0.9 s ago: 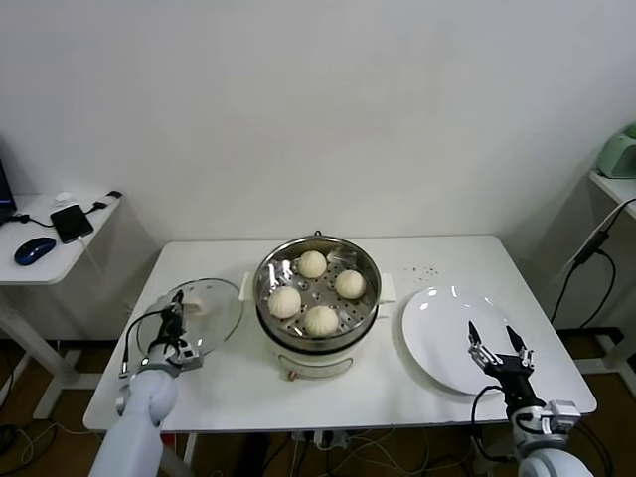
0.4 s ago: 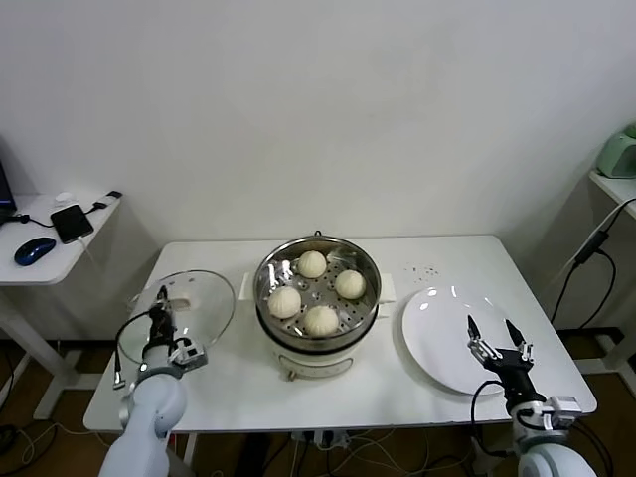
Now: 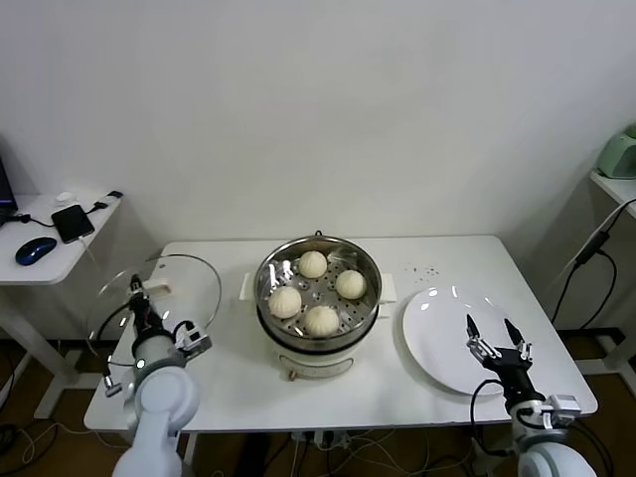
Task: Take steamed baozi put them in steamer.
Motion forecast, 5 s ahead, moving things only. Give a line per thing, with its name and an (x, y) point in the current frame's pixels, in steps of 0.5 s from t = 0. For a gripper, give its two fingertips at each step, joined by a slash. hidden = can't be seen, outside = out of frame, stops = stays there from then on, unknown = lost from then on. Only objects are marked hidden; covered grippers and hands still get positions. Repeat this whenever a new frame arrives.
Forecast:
glass lid with white handle: (154, 310) (207, 294) (258, 288) (309, 283) (326, 281) (322, 284) stops
robot's left gripper: (130, 275)/(132, 278) (165, 261)/(167, 264) (243, 241)/(245, 244) (299, 235)/(300, 238) (307, 240)/(308, 243) (303, 243)/(304, 246) (303, 248)/(303, 251) (302, 250)/(303, 253) (303, 248)/(304, 260) (306, 245)/(313, 274) (287, 242)/(301, 272)
robot's right gripper: (511, 320)/(472, 315) (517, 324)/(478, 318) (524, 332)/(484, 325) (528, 333)/(488, 326) (526, 332)/(487, 325) (526, 333)/(487, 325) (527, 334)/(487, 326) (526, 335)/(487, 327) (527, 334)/(488, 327) (525, 334)/(486, 327) (509, 337)/(470, 333)

